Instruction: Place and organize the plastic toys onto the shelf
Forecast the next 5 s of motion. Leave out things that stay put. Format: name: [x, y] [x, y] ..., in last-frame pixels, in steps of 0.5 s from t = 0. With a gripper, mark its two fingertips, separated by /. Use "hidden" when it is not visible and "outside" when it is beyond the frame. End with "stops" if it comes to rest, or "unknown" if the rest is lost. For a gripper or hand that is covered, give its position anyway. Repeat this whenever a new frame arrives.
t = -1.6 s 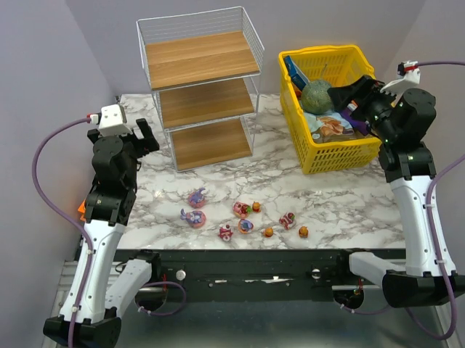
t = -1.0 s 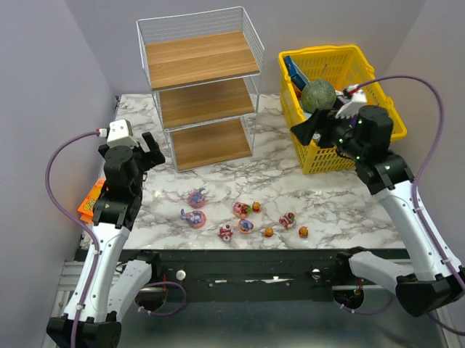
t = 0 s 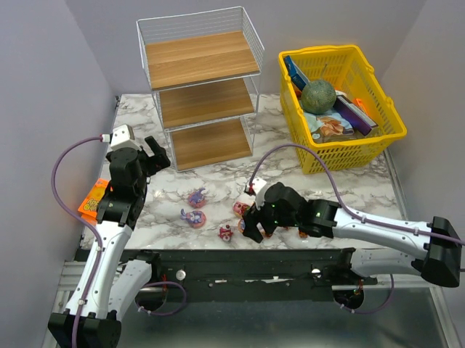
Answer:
purple bunny toy in orange cup: [246, 225] [246, 225] [246, 225] [234, 203] [236, 181] [230, 168] [233, 158] hidden hidden hidden hidden
robot's right gripper: [243, 232]/[256, 216] [245, 226]/[252, 219] [246, 219]/[249, 217] [237, 201]/[240, 198] [240, 177]/[243, 174] [233, 167]/[235, 164] [237, 157]/[238, 154] [236, 151]/[237, 147] [239, 148]/[239, 145] [237, 149]/[238, 145] [236, 151]/[238, 141]

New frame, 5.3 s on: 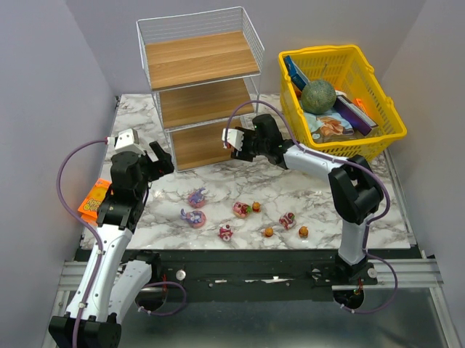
robot's right gripper: [235, 154]/[238, 138] [233, 157]/[238, 133] [241, 161]/[255, 140] [250, 147]/[270, 138] [242, 162]/[242, 162] [232, 159]/[232, 159] [238, 155]/[238, 155] [243, 148]/[243, 148] [242, 145]/[242, 145] [237, 146]/[237, 146] [234, 147]/[234, 147]

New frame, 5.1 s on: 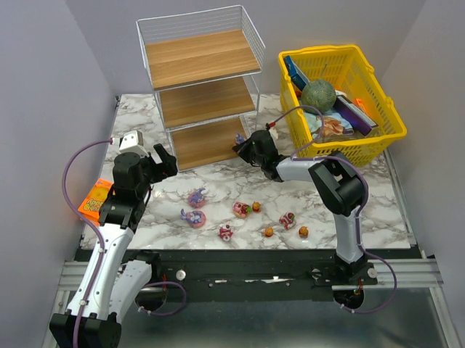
robot's right gripper: [234, 147]/[234, 147] [240, 150]/[240, 150] [244, 148]/[244, 148] [249, 148]/[251, 149] [239, 133]/[242, 142] [237, 126]/[239, 135] [238, 128]/[240, 137] [238, 134]/[241, 144] [239, 136]/[241, 142] [240, 137]/[240, 138] [242, 139]/[242, 139]

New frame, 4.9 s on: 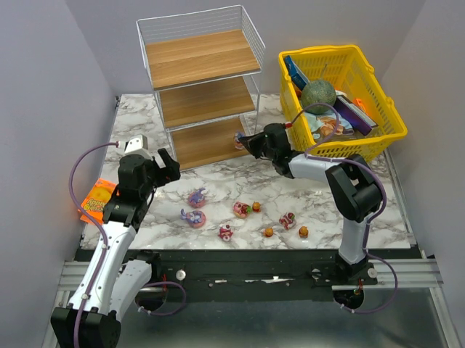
robot's left gripper: [154, 169]/[178, 162] [154, 170]/[178, 164] [154, 170]/[178, 164] [155, 171]/[178, 164] [155, 171]/[179, 164] [154, 171]/[178, 164] [151, 175]/[174, 166] [146, 184]/[169, 173] [142, 185]/[166, 174] stops
robot's right gripper: [242, 138]/[242, 138] [241, 139]/[242, 141] [241, 138]/[241, 138] [243, 135]/[243, 135] [246, 136]/[246, 136] [246, 152]/[249, 157] [216, 168]/[227, 177] [200, 189]/[208, 196] [195, 191]/[204, 198] [198, 193]/[199, 194] [201, 189]/[202, 189]

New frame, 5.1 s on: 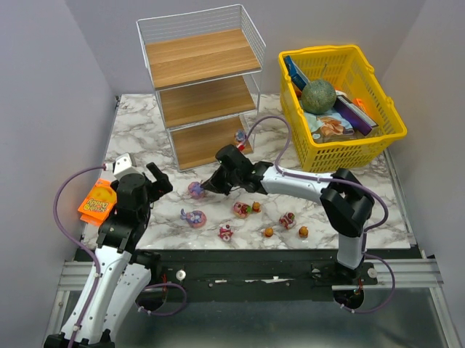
purple bunny toy on pink cake: [197, 189] [213, 166] [215, 149] [217, 154] [216, 152] [218, 150] [218, 150] hidden [218, 150] stops
robot's right gripper: [203, 185]/[204, 185] [218, 163]/[218, 163] [217, 147]/[217, 147] [218, 151]/[218, 152] [216, 148]/[217, 150] [213, 140]/[217, 149] [214, 142]/[221, 152] [198, 166]/[209, 170] [176, 206]/[189, 206] [180, 213]/[192, 216] [177, 211]/[186, 214]

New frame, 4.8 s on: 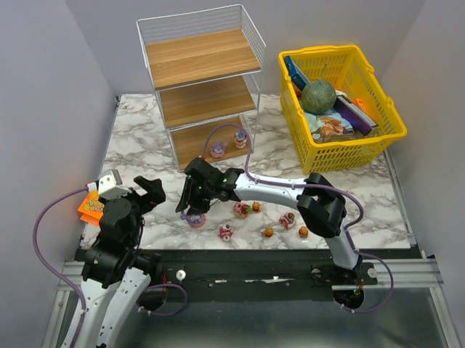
purple bunny toy on pink donut: [194, 218] [194, 218] [193, 218] [194, 215] [190, 190] [190, 172] [194, 167] [194, 163] [193, 159] [193, 157] [193, 154]
robot's right gripper: [176, 210]/[187, 214] [178, 211]/[186, 214] [181, 211]/[183, 212] [184, 206]/[184, 206] [187, 182]/[187, 182] [185, 167]/[185, 167] [189, 155]/[189, 155] [190, 151]/[190, 151] [188, 147]/[188, 147] [188, 143]/[188, 143] [187, 139]/[188, 145]

